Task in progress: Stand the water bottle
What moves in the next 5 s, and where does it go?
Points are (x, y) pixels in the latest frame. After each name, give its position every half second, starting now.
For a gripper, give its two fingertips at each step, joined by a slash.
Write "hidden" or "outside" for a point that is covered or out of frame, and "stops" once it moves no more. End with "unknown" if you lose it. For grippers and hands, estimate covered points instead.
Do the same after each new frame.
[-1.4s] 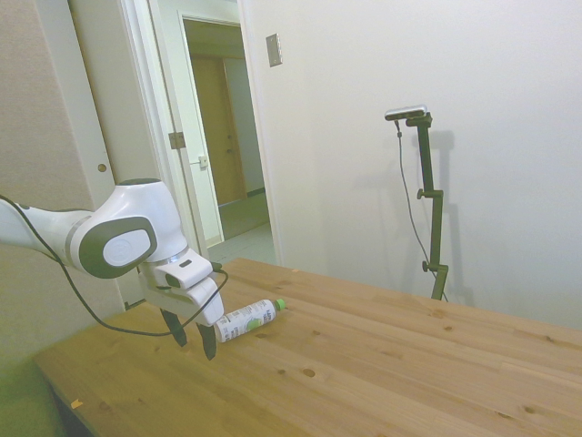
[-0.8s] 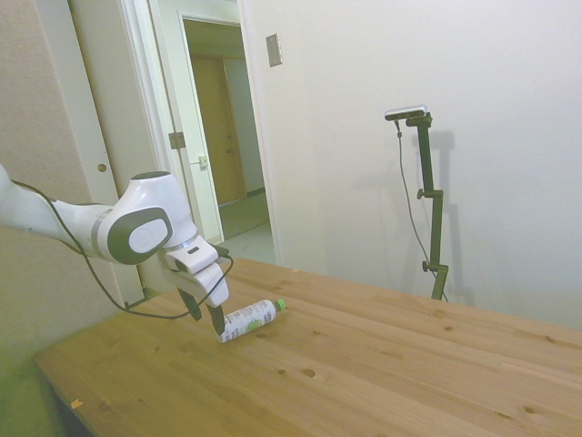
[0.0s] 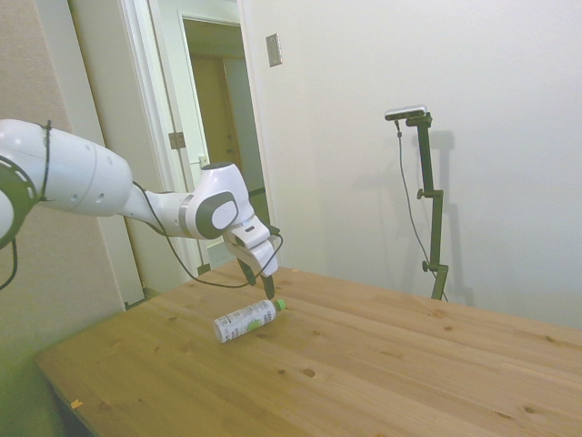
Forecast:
white bottle with green cap: (248, 320) (248, 320) (248, 320) (248, 320) (246, 320) (261, 301) (282, 284) (311, 273) (332, 264) (343, 258) (351, 266)
robot gripper: (270, 298)/(253, 284) (280, 313)/(263, 298) (285, 320)/(267, 305) (283, 318)/(271, 307) (281, 316)/(274, 309) (290, 285)/(283, 278) (304, 255)/(298, 250) (326, 239)/(320, 234) (341, 231)/(336, 225) (350, 226)/(346, 221) (360, 237)/(355, 231)

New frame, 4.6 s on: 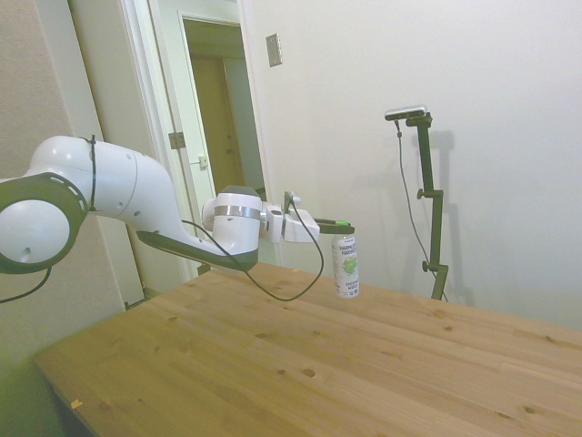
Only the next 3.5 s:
white bottle with green cap: (346, 261) (353, 268) (359, 276) stops
robot gripper: (354, 230)/(349, 225) (361, 239)/(356, 233) (367, 246)/(362, 240) (369, 248)/(363, 242) (360, 255)/(354, 247) (339, 271)/(330, 260) (297, 293)/(286, 280) (226, 325)/(211, 312)

